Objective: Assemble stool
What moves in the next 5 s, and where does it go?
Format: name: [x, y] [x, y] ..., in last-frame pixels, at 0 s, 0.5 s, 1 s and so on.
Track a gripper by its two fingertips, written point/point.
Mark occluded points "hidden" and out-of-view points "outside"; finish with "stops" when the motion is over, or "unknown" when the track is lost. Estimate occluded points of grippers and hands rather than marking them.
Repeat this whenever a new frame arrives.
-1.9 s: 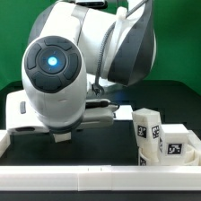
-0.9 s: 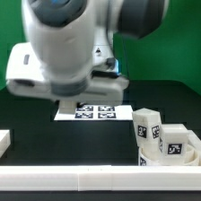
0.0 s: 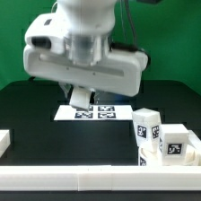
white stool leg: [80, 98] [96, 88] [116, 92] [137, 96] [158, 98] [173, 102] [183, 104] [193, 107] [192, 115] [192, 121] [191, 123]
white stool leg: [174, 146] [174, 146] [174, 146] [174, 146] [174, 146] [174, 146] [174, 146] [174, 146] [173, 146] [170, 144] [167, 143]
gripper: [72, 99]/[89, 102] [87, 85]/[105, 88] [101, 88]/[119, 89] [138, 88]/[156, 87] [147, 88]/[165, 87] [165, 94]/[184, 94] [179, 93]/[199, 91] [185, 96]/outside [184, 108]/outside [184, 112]/outside [183, 114]/outside

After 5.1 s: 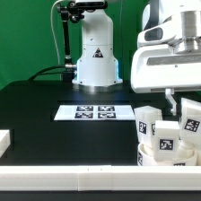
white stool leg: [191, 124] [182, 124] [178, 126] [174, 128] [172, 129] stops
white stool leg: [166, 142] [159, 142] stops
white stool leg: [149, 128] [140, 128] stops
round white stool seat: [167, 156] [159, 156] stops
gripper: [183, 115]/outside [173, 116]/[194, 115] [163, 115]/outside [162, 102]/outside [167, 100]/outside [165, 102]/outside [159, 103]/[199, 103] [157, 101]/[197, 101] [159, 103]/[191, 101] [158, 105]/[180, 102] [171, 109]/[186, 105]

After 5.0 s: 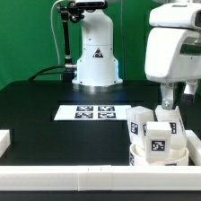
white stool leg: [172, 129] [172, 129] [170, 128] [170, 129] [167, 129] [168, 129] [170, 130] [172, 131] [174, 133] stops
white stool leg: [158, 143] [158, 143] [149, 142] [146, 141] [136, 138] [133, 137] stops
white stool leg: [140, 129] [140, 129] [139, 128] [139, 127] [139, 125] [140, 125] [142, 125] [143, 125] stops
round white stool seat: [159, 157] [159, 157] [154, 156] [153, 155] [147, 153] [147, 153] [147, 153] stops
gripper: [171, 109]/[186, 105] [170, 118]/[185, 113] [173, 117]/[181, 114] [170, 116]/[183, 115] [161, 115]/[181, 116] [161, 115]/[182, 118] [162, 114]/[181, 119] [162, 116]/[174, 121] [167, 117]/[170, 122] [174, 108]/[183, 117] [173, 104]/[195, 113]

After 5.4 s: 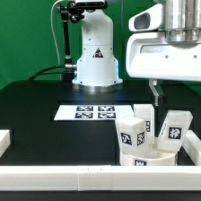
white stool leg: [174, 133] [174, 133] [174, 133] [174, 133] [174, 133] [174, 133] [173, 133] [171, 134] [167, 135] stops
white stool leg: [132, 137] [132, 137] [132, 137] [132, 137] [132, 137] [132, 137] [131, 138] [129, 137] [126, 137] [129, 138] [131, 138]
gripper: [166, 106]/outside [164, 107]/outside [166, 110]/outside [176, 117]/[194, 111] [172, 119]/[178, 112] [164, 123]/[168, 117] [163, 123]/[167, 119] [158, 123]/[168, 120] [153, 122]/[171, 122] [157, 121]/[178, 123] [160, 121]/[180, 124]

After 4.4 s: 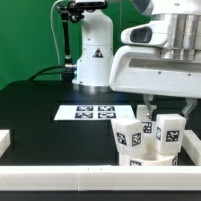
white stool leg: [129, 138] [129, 138] [137, 139] [142, 139] stops
white stool leg: [146, 127] [146, 127] [149, 127] [151, 127] [150, 127] stops
round white stool seat: [148, 155] [148, 155] [154, 156] [156, 156] stops
gripper: [157, 121]/[177, 123] [158, 120]/[179, 123] [169, 120]/[185, 124] [178, 120]/[187, 125] [180, 119]/[183, 124] [182, 113]/[187, 123] [177, 93]/[199, 100] [166, 100]/outside [164, 103]/outside [172, 106]/outside [172, 108]/[190, 102]

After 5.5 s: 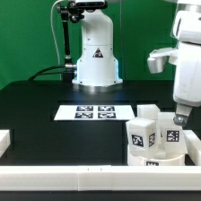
white stool leg: [172, 135] [172, 135] [170, 135] [170, 136] [170, 135] [170, 135] [171, 136] [171, 136] [174, 138] [179, 139] [180, 139]
white stool leg: [143, 139] [143, 139] [141, 139] [137, 139] [134, 136] [134, 134] [137, 131] [140, 128] [142, 128] [144, 129] [144, 131]
white stool leg: [149, 127] [149, 127] [150, 127] [151, 127] [151, 126] [157, 125] [168, 125] [179, 124] [187, 127] [190, 128] [187, 129]
round white stool seat: [156, 156] [156, 156] [155, 156] [154, 156] [152, 154] [153, 153] [157, 152] [161, 151] [164, 152] [166, 153] [166, 154]
gripper: [181, 122]/[182, 110] [175, 129]/[173, 116] [172, 126]/[173, 119] [168, 125]/[176, 120] [162, 121]/[180, 120] [162, 119]/[182, 122] [161, 119]/[181, 124] [167, 120]/[183, 127] [170, 122]/[180, 129] [178, 123]/[179, 128] [184, 123]/[179, 129]

